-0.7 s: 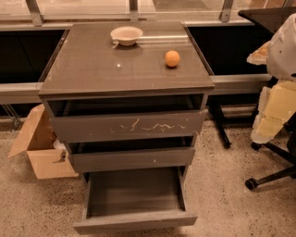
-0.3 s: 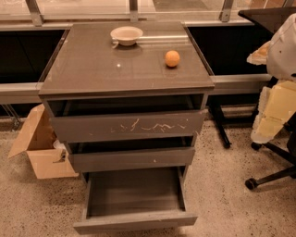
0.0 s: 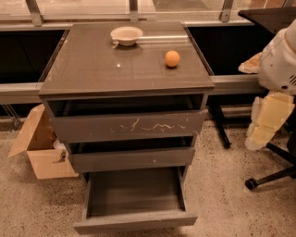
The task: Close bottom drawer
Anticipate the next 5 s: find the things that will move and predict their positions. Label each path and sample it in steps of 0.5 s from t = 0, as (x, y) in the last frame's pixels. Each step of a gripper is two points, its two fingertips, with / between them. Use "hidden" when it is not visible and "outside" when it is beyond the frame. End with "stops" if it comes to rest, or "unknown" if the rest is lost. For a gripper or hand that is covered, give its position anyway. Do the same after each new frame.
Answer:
robot gripper with yellow fingers: (239, 69)/(250, 147) (215, 93)/(233, 163) (202, 111)/(221, 176) (194, 126)/(211, 187) (186, 141)/(202, 199) (179, 155)/(196, 210) (175, 166)/(192, 218) (171, 175)/(190, 225) (166, 184)/(188, 231) (164, 199)/(182, 235) (167, 215)/(174, 233)

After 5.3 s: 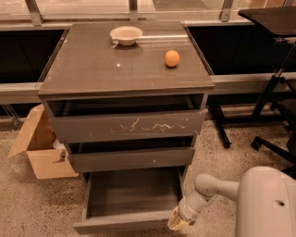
gray bottom drawer: (135, 201) (135, 201) (135, 200) (135, 199) (135, 197) (135, 191) (135, 186) (134, 180) (134, 172) stops
robot gripper with yellow fingers: (169, 225)/(171, 229) (168, 228)/(170, 231) (168, 229)/(170, 233) (168, 229)/(170, 233) (169, 226)/(172, 232) (167, 212)/(180, 235) (168, 203)/(184, 234) (170, 196)/(184, 228) (170, 187)/(184, 223) (171, 183)/(185, 217) (173, 179)/(186, 212)

